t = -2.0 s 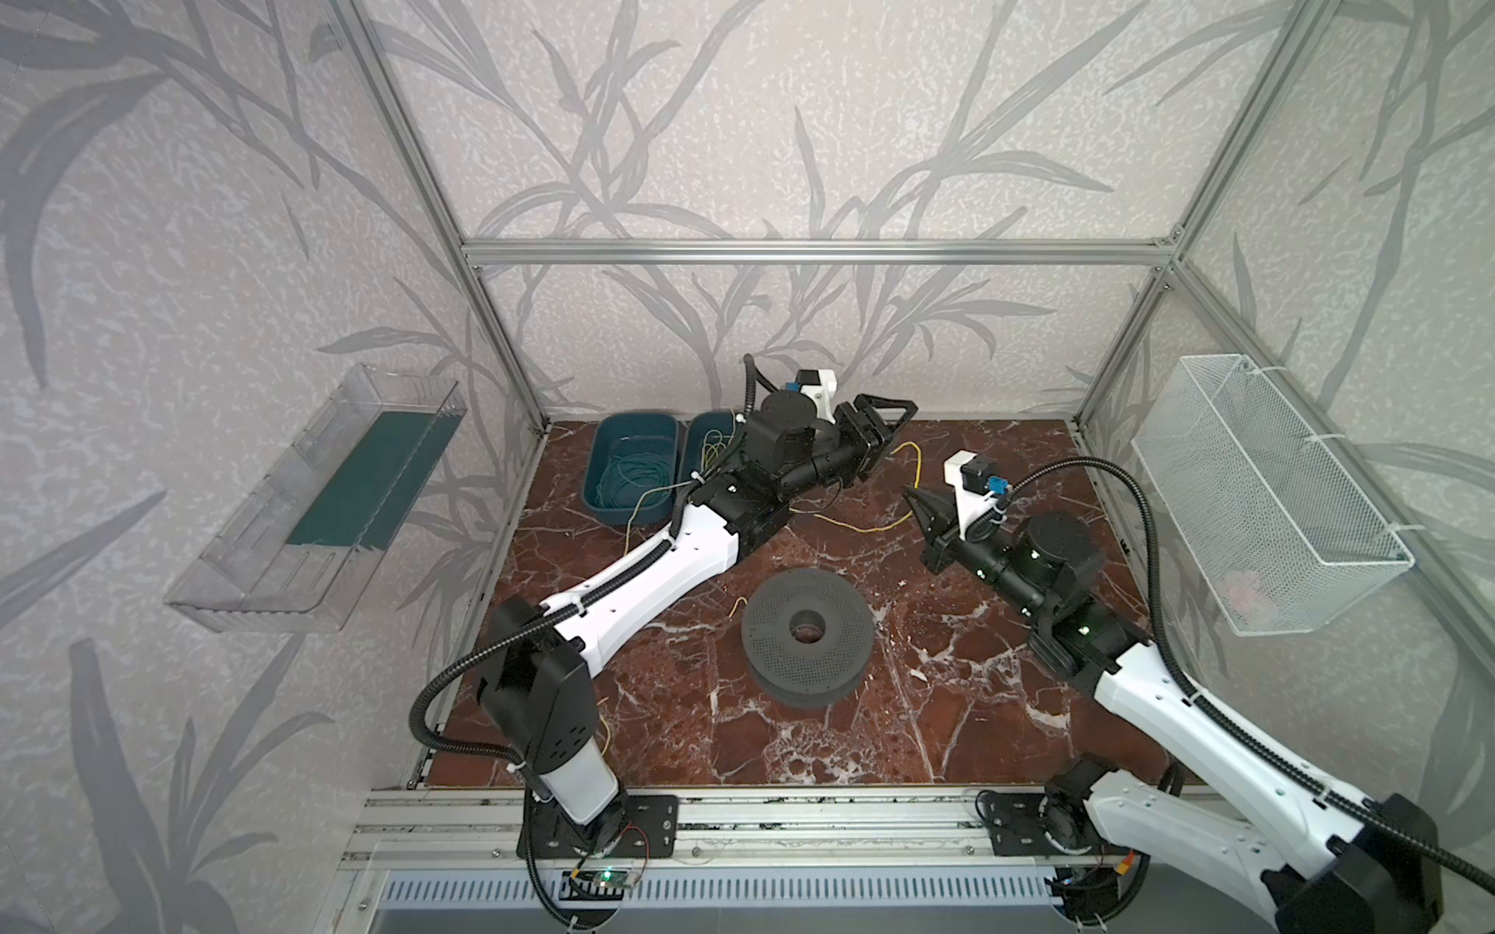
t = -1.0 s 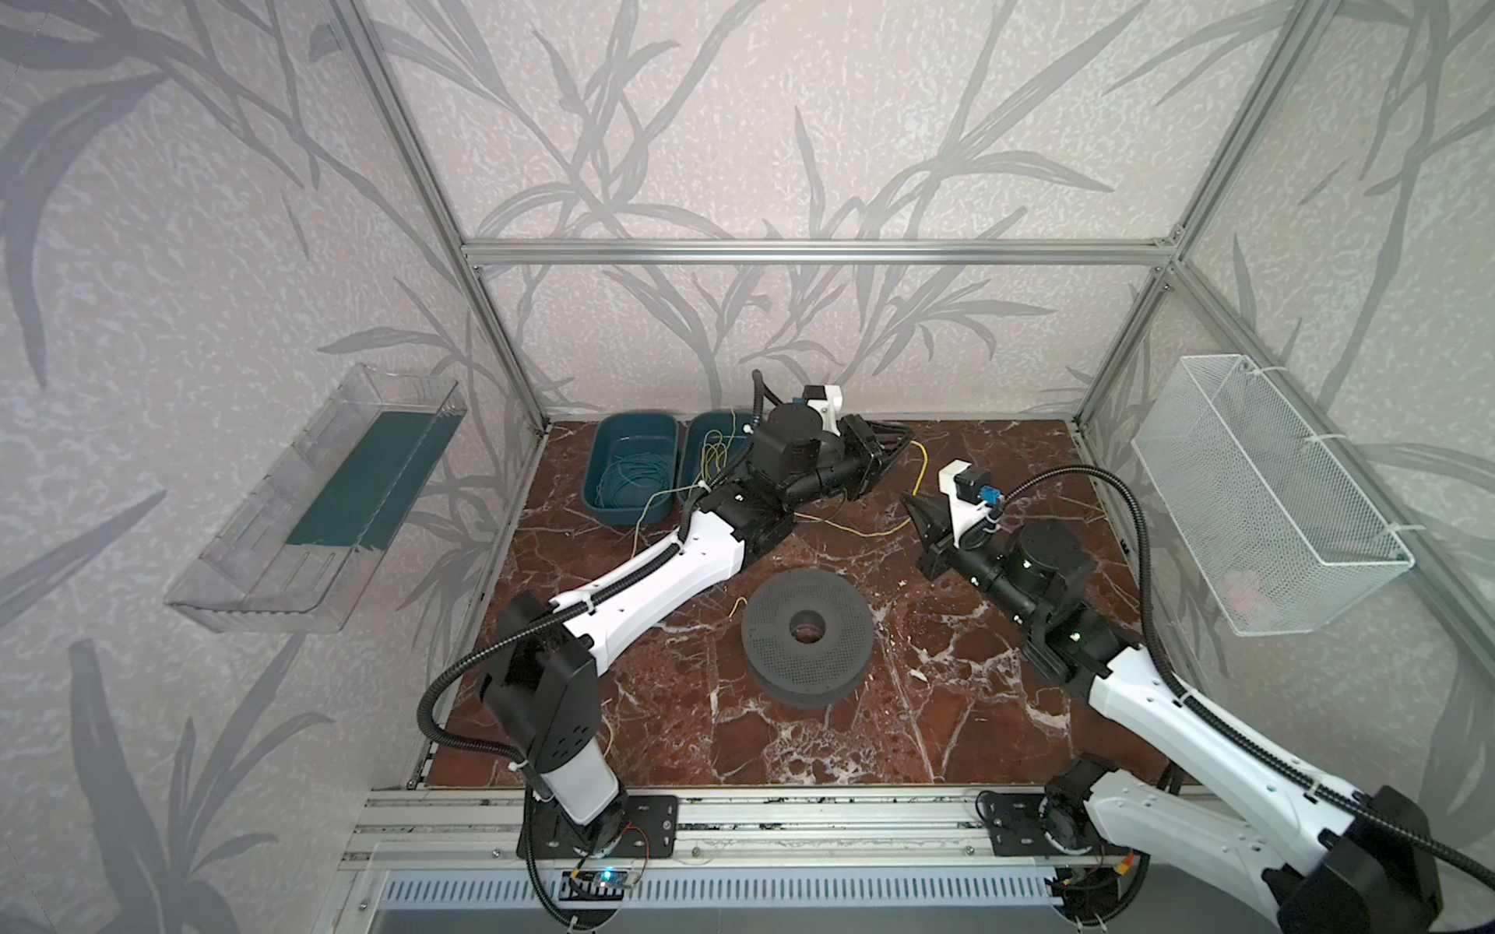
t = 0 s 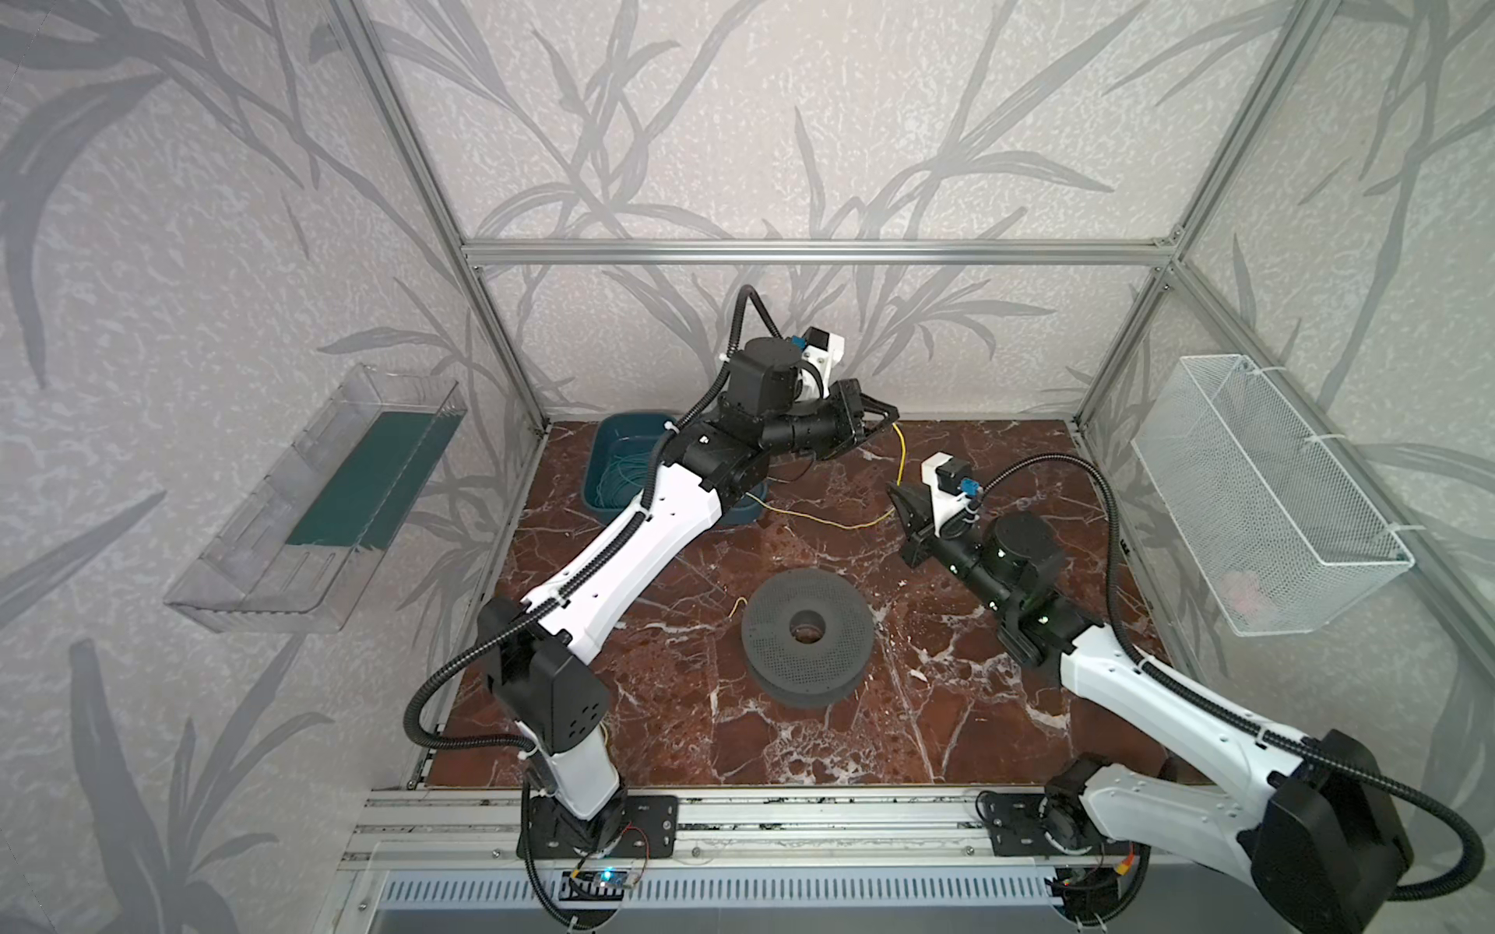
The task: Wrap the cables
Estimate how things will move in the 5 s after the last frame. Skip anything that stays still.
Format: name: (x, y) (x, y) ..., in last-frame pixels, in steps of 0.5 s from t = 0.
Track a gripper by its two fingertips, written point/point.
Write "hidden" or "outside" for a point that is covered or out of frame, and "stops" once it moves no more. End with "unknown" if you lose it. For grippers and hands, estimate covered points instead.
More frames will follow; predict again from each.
yellow cable: (747, 497) (761, 512) (792, 459) (783, 467) (782, 465) (784, 455) (746, 436) (786, 413) (881, 395) (903, 385) (920, 385)
robot's left gripper: (892, 408)/(892, 408) (799, 406)/(838, 403) (661, 532)/(717, 526) (697, 533)/(738, 533) (681, 543)/(711, 541) (696, 554)/(697, 554) (708, 501)/(709, 501) (778, 469)/(778, 469) (847, 463)/(847, 463) (862, 454)/(862, 454) (856, 458)/(876, 460)
robot's right gripper: (886, 491)/(886, 491) (912, 492)/(912, 492) (1002, 462)/(1002, 462) (990, 472)/(990, 472) (987, 473)/(987, 473) (984, 474)/(984, 474) (973, 466)/(1006, 474) (937, 472)/(966, 474) (842, 528)/(857, 514) (817, 514)/(822, 511) (826, 501)/(826, 501)

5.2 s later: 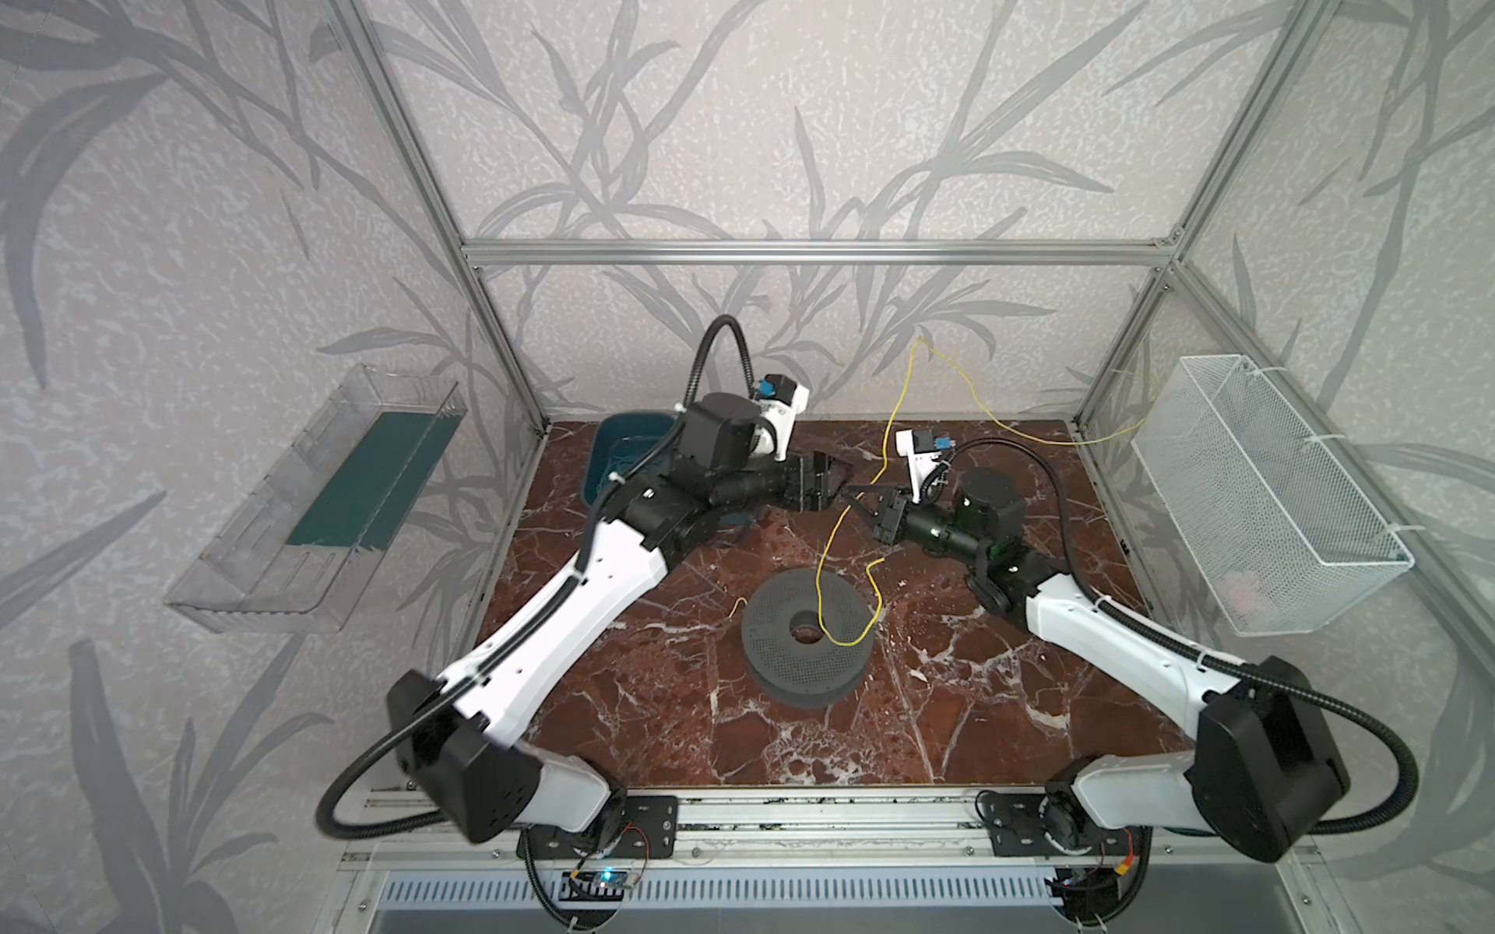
yellow cable: (927, 385) (954, 392) (964, 394) (962, 427) (946, 483) (926, 499) (899, 478) (896, 452) (929, 476) (936, 489) (933, 495)
robot's left gripper: (812, 462)/(853, 470) (833, 537)/(873, 562) (877, 562)/(899, 575) (843, 541)/(844, 541) (738, 482)/(738, 482) (721, 444)/(721, 444) (716, 422)/(716, 422) (745, 400)/(745, 400) (803, 441)/(803, 441) (796, 461)/(796, 461) (796, 469)/(796, 469)
robot's right gripper: (845, 490)/(845, 490) (878, 488)/(878, 488) (886, 485)/(886, 485) (900, 490)/(900, 490) (912, 497)/(912, 497) (920, 483)/(920, 483) (931, 486)/(928, 492) (938, 508)/(941, 528) (852, 527)/(876, 508) (832, 545)/(848, 526) (804, 535)/(813, 524)

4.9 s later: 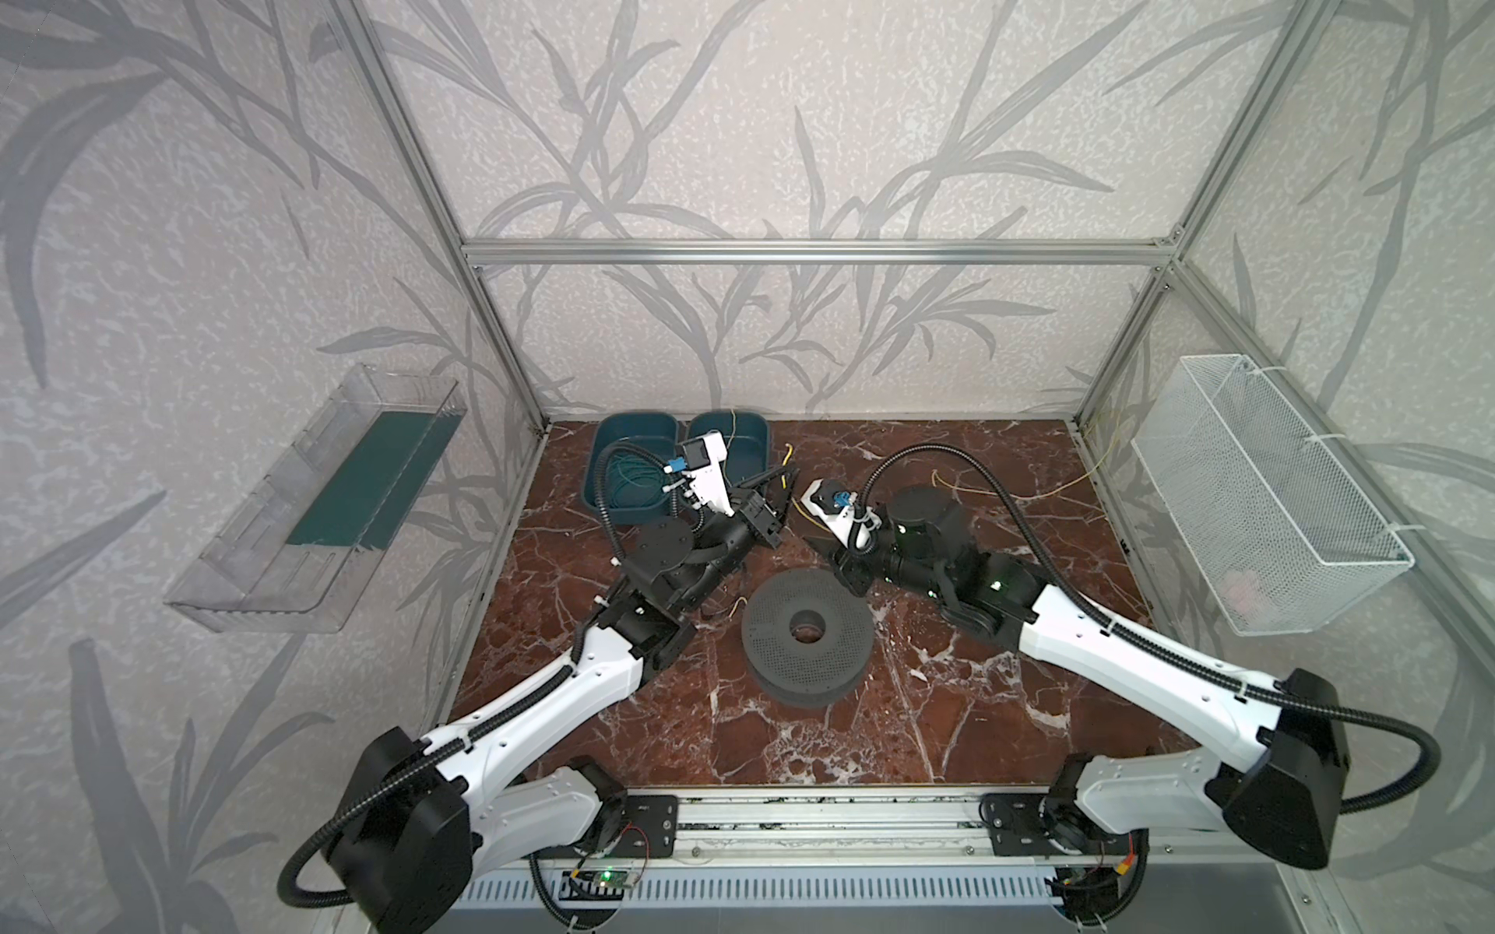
yellow cable: (934, 493) (933, 510) (952, 523) (972, 535) (974, 537) (974, 537) (974, 537) (976, 535) (980, 530) stops
gray spool: (808, 637) (808, 637) (808, 637) (808, 637) (808, 637) (808, 635) (807, 631) (802, 617) (774, 592) (770, 573) (773, 566)
robot's left gripper: (797, 467)/(797, 467) (768, 473)/(788, 474) (722, 609)/(751, 598) (736, 659)/(760, 648) (744, 641)/(764, 630) (748, 646)/(766, 636) (758, 636)/(764, 633) (764, 611)/(766, 611) (755, 573)/(755, 573) (791, 561)/(792, 561) (792, 557)/(800, 558)
robot's right gripper: (805, 540)/(819, 521) (807, 534)/(807, 534) (854, 575)/(855, 575) (856, 611)/(856, 611) (854, 617)/(854, 617) (852, 615)/(852, 615) (856, 617)/(856, 616) (857, 613)/(857, 613) (867, 597)/(868, 597) stops

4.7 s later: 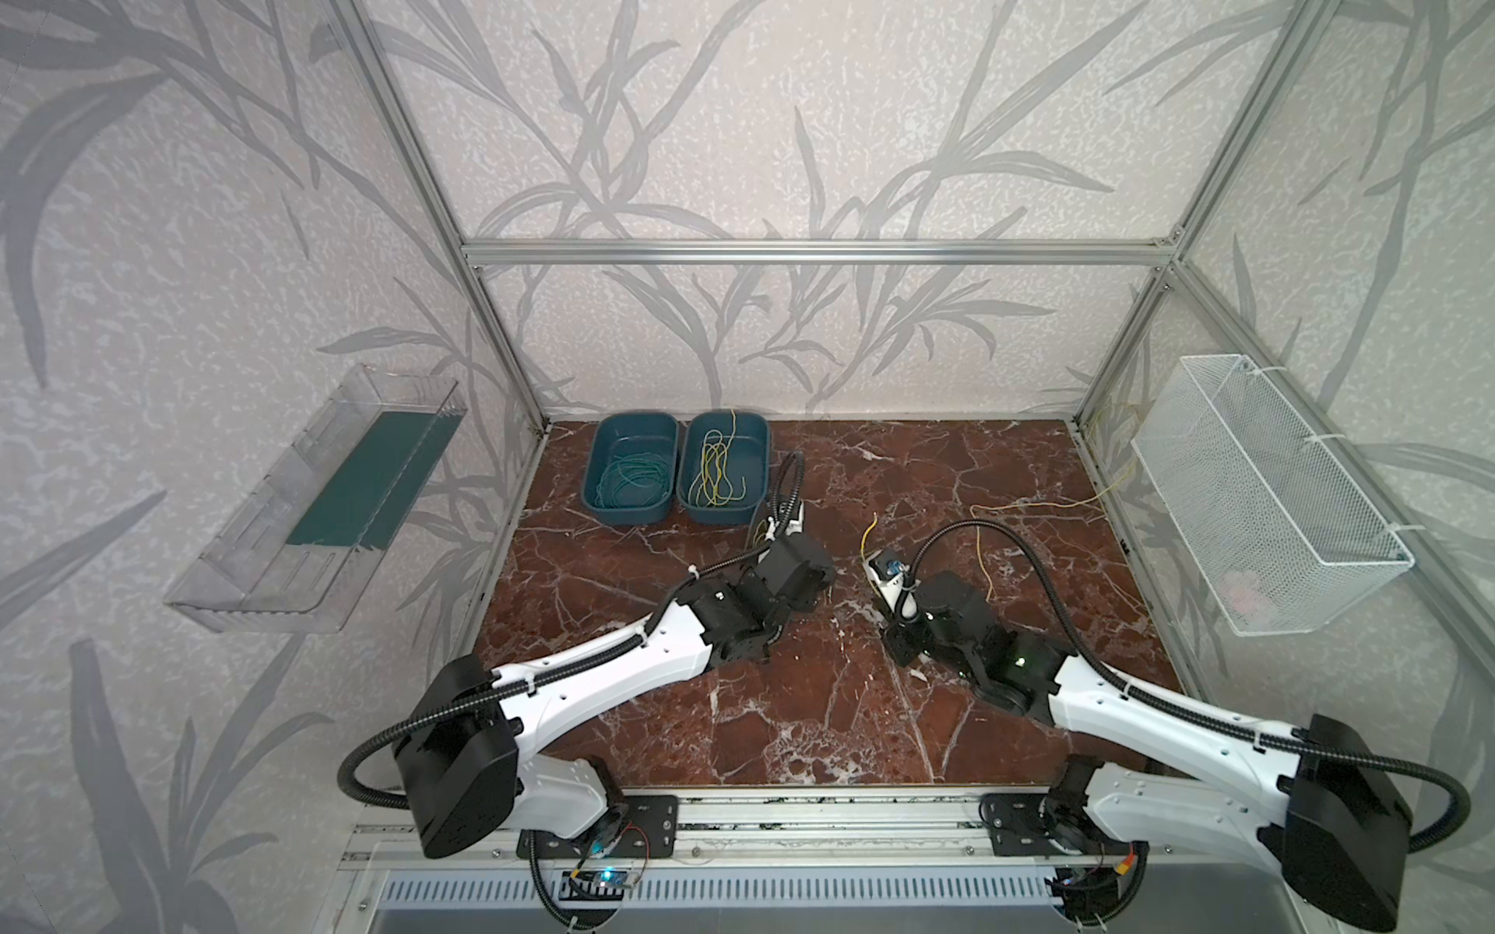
gray spool: (773, 567) (773, 565) (771, 563) (771, 553) (774, 539) (780, 524) (782, 517) (781, 520) (776, 533) (772, 550) (772, 551)
robot's left gripper: (793, 558)/(794, 558) (788, 557)/(805, 559) (787, 550)/(807, 552) (749, 518)/(777, 521) (723, 514)/(761, 517) (744, 512)/(773, 515) (756, 509)/(763, 510) (766, 504)/(766, 504) (754, 534)/(754, 534) (747, 554)/(747, 554) (746, 555)/(749, 555)

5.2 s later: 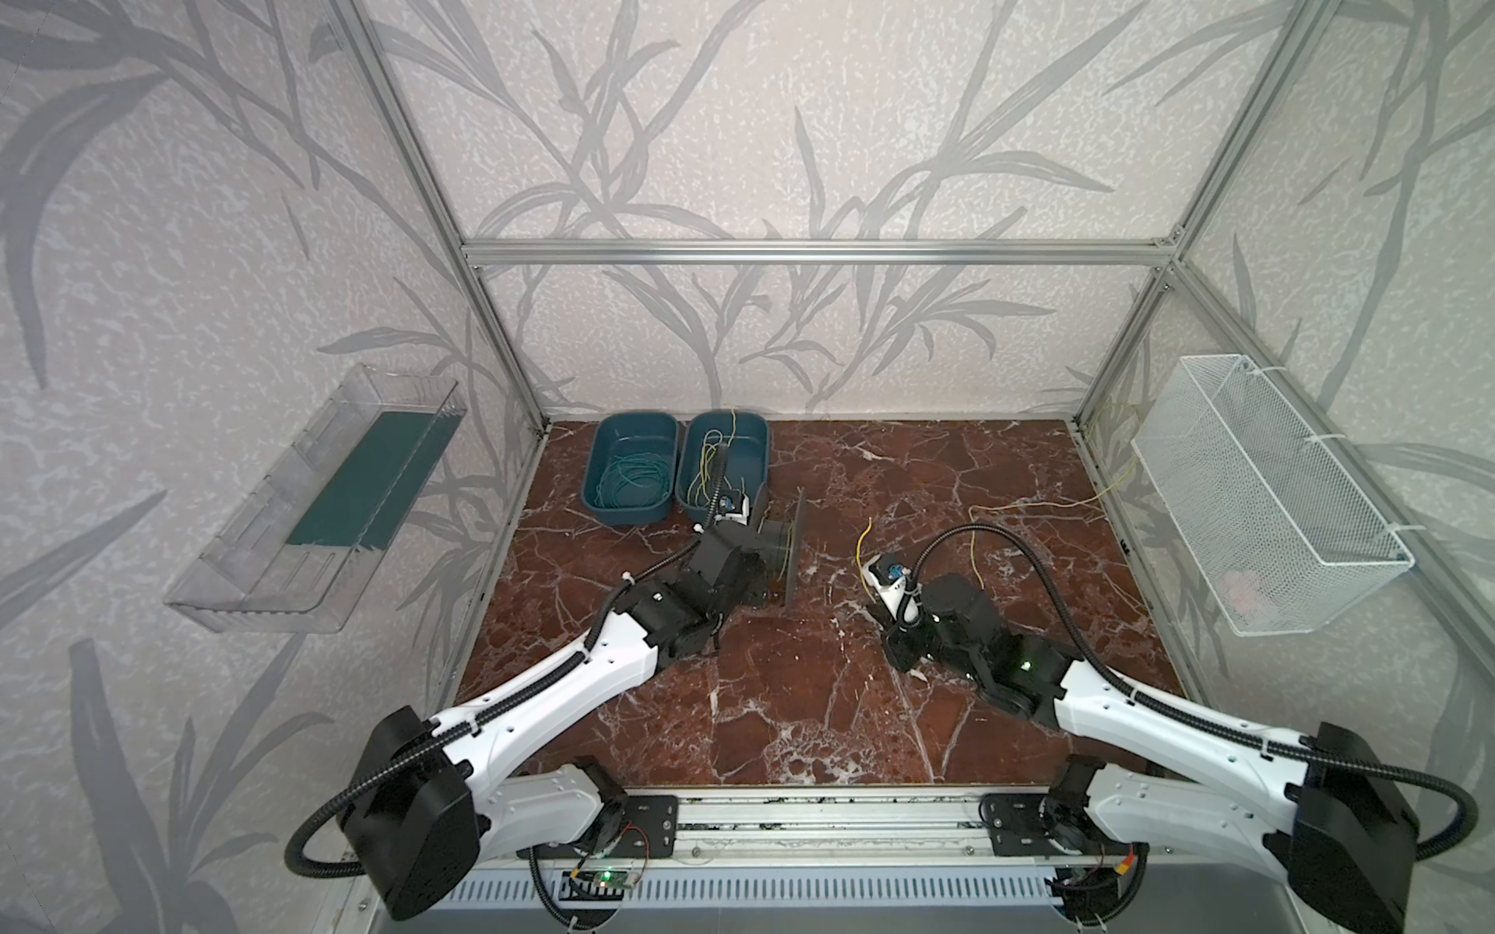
yellow cable: (983, 525) (983, 525) (983, 525) (985, 525) (986, 525) (982, 525) (976, 525) (965, 528) (955, 535) (954, 536) (939, 508)
gray spool: (773, 551) (773, 551) (771, 537) (771, 529) (769, 545) (749, 553) (733, 556) stops
robot's left gripper: (746, 555)/(750, 555) (742, 557)/(751, 558) (730, 513)/(782, 518) (756, 499)/(763, 500) (755, 523)/(756, 523) (712, 547)/(712, 547) (696, 542)/(727, 542) (737, 502)/(769, 505) (805, 516)/(836, 520) (829, 526)/(842, 527) (829, 529)/(829, 529)
robot's right gripper: (870, 607)/(870, 606) (870, 606)/(870, 606) (870, 606)/(870, 606) (876, 598)/(876, 598) (876, 599)/(876, 599) (866, 603)/(866, 603) (859, 601)/(859, 601) (840, 599)/(841, 598) (826, 603)/(826, 603) stops

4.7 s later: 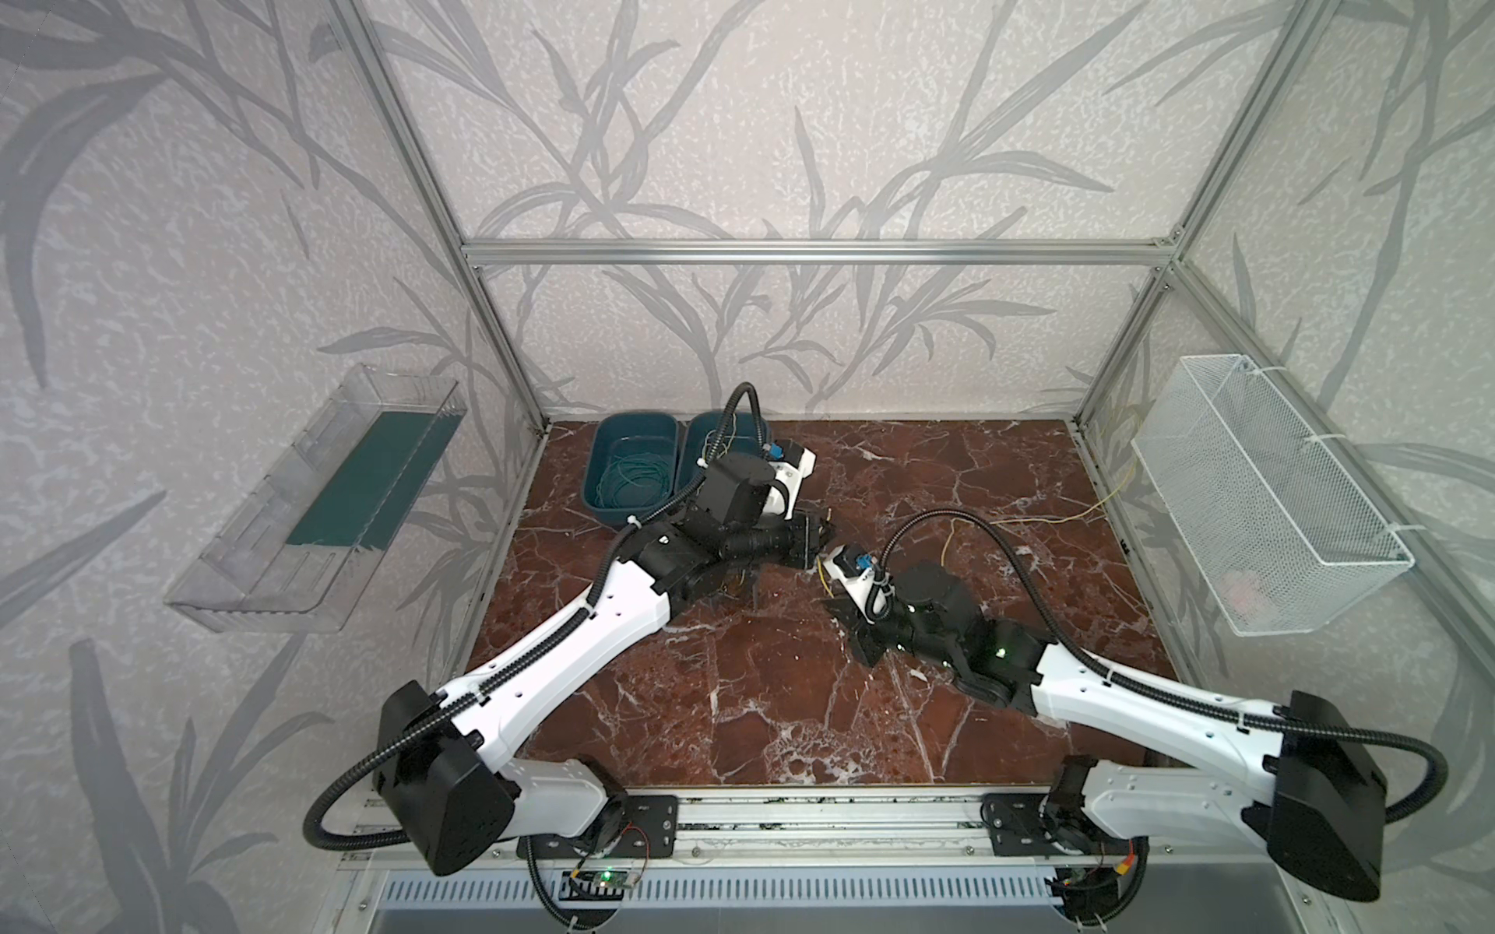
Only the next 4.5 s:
yellow cable: (953, 537) (930, 488) (922, 469) (915, 450) (930, 437) (923, 408) (915, 391) (920, 385) (925, 371) (933, 369)
gray spool: (733, 556) (733, 556) (733, 556) (733, 556) (733, 556) (733, 556) (733, 556) (741, 555) (757, 564) (764, 586)
robot's left gripper: (833, 531)/(837, 532) (806, 508)/(806, 508) (801, 469)/(801, 469) (795, 480)/(795, 480) (789, 493)/(789, 493) (693, 510)/(726, 525) (667, 525)/(704, 519) (711, 536)/(724, 535) (731, 542)/(732, 542) (755, 565)/(755, 565)
robot's right gripper: (823, 605)/(823, 605) (820, 615)/(845, 587) (844, 574)/(877, 582) (807, 516)/(807, 554) (782, 497)/(781, 498) (784, 466)/(784, 466) (768, 484)/(768, 484) (777, 477)/(777, 477) stops

